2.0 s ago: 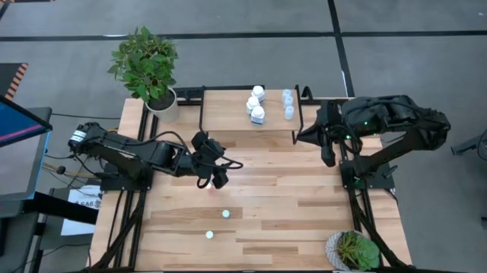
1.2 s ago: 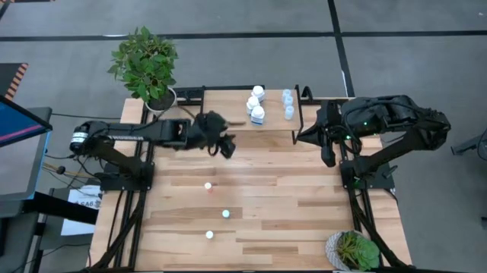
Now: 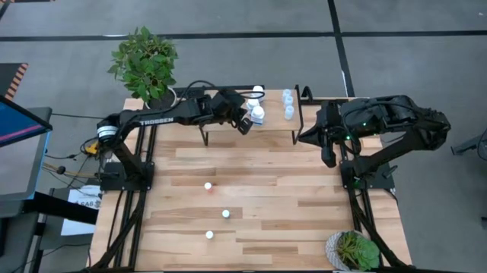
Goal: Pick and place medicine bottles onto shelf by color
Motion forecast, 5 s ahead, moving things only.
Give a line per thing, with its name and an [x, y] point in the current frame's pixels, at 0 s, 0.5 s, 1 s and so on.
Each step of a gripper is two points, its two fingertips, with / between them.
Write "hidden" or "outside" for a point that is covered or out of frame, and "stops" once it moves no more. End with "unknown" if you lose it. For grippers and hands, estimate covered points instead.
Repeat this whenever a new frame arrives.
robot's left gripper: [246, 110]/[246, 110] [248, 109]/[248, 109] [245, 103]/[245, 103] [248, 99]/[248, 99] [249, 101]/[249, 101] [247, 108]/[247, 108] [247, 102]/[247, 102] [247, 109]/[247, 109] [248, 104]/[248, 104] [250, 116]/[250, 116] [255, 122]/[255, 122]

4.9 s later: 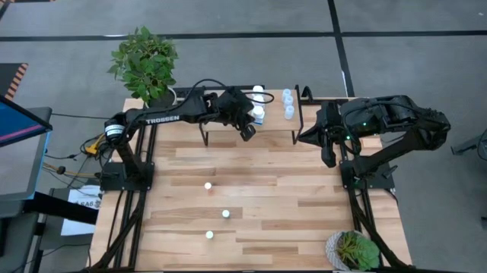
robot's left gripper: [254, 119]/[254, 119] [260, 126]/[260, 126] [273, 130]/[273, 130] [267, 132]/[267, 132] [261, 124]/[261, 124] [264, 120]/[264, 120] [268, 122]/[268, 122] [230, 127]/[230, 127] [218, 147]/[218, 147] [213, 162]/[213, 162] [212, 160]/[212, 160]
robot's right gripper: [299, 140]/[299, 137] [299, 140]/[299, 137] [298, 140]/[299, 137] [299, 145]/[300, 142] [297, 148]/[297, 145] [294, 150]/[294, 147] [293, 150]/[293, 147] [282, 135]/[283, 132] [262, 132]/[262, 131] [256, 130]/[256, 129] [260, 122]/[260, 122]

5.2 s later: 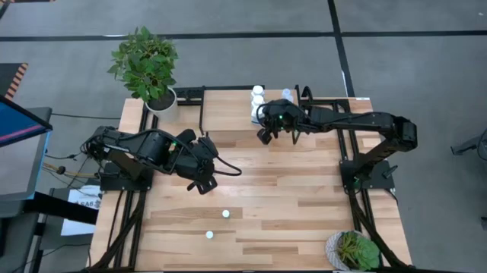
robot's left gripper: [212, 160]/[212, 160] [212, 160]/[212, 160] [214, 160]/[214, 160] [211, 175]/[212, 186] [194, 167]/[195, 177] [191, 172]/[193, 181] [196, 178]/[198, 186] [204, 183]/[205, 191] [207, 185]/[208, 193] [210, 184]/[211, 193] [212, 184]/[213, 192]
robot's right gripper: [261, 120]/[261, 120] [264, 122]/[264, 121] [284, 140]/[284, 139] [299, 160]/[299, 159] [300, 168]/[300, 167] [297, 170]/[297, 169] stops

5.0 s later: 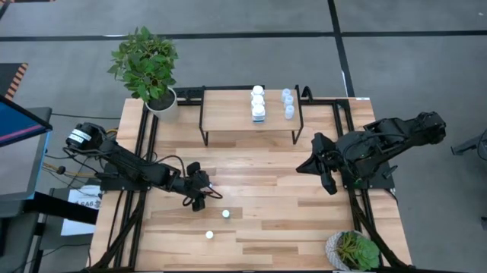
small red bottle with white cap: [210, 187] [216, 187] [225, 126] hidden hidden hidden hidden [235, 97] [235, 97] hidden hidden
robot's left gripper: [212, 184]/[213, 192] [219, 186]/[220, 189] [228, 126]/[230, 128] [232, 97]/[235, 99] [228, 90]/[231, 91] [229, 91]/[232, 93] [231, 91]/[233, 93] [233, 92]/[235, 95] [235, 94]/[237, 97] [234, 93]/[238, 97] [235, 84]/[240, 90]

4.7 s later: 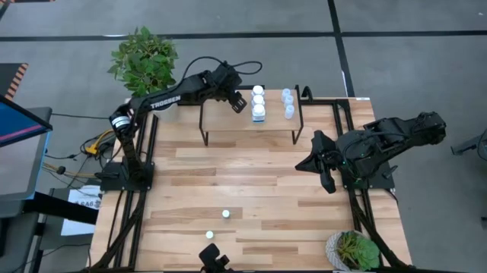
robot's left gripper: [235, 90]/[239, 96] [235, 85]/[240, 90] [242, 105]/[246, 111] [239, 139]/[242, 147] [226, 154]/[229, 163] [211, 151]/[211, 160] [210, 169]/[211, 177] [217, 183]/[216, 192] [223, 190]/[223, 197] [222, 194]/[219, 203] [221, 203]/[218, 211]

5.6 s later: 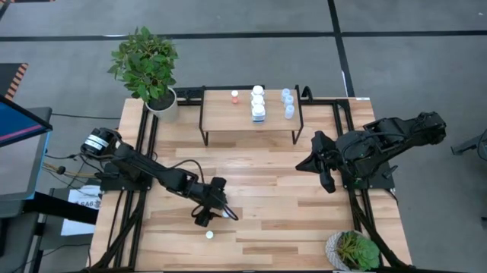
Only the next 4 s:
small dark bottle with white cap: [226, 215] [226, 215] [226, 215] [226, 215] [226, 215] [227, 215] [237, 196] [242, 153] [234, 116]
robot's left gripper: [227, 204]/[222, 216] [229, 204]/[224, 217] [228, 205]/[223, 217] [231, 208]/[226, 220] [230, 210]/[226, 218] [229, 211]/[227, 217] [238, 200]/[238, 205] [245, 151]/[244, 156] [236, 113]/[236, 117]

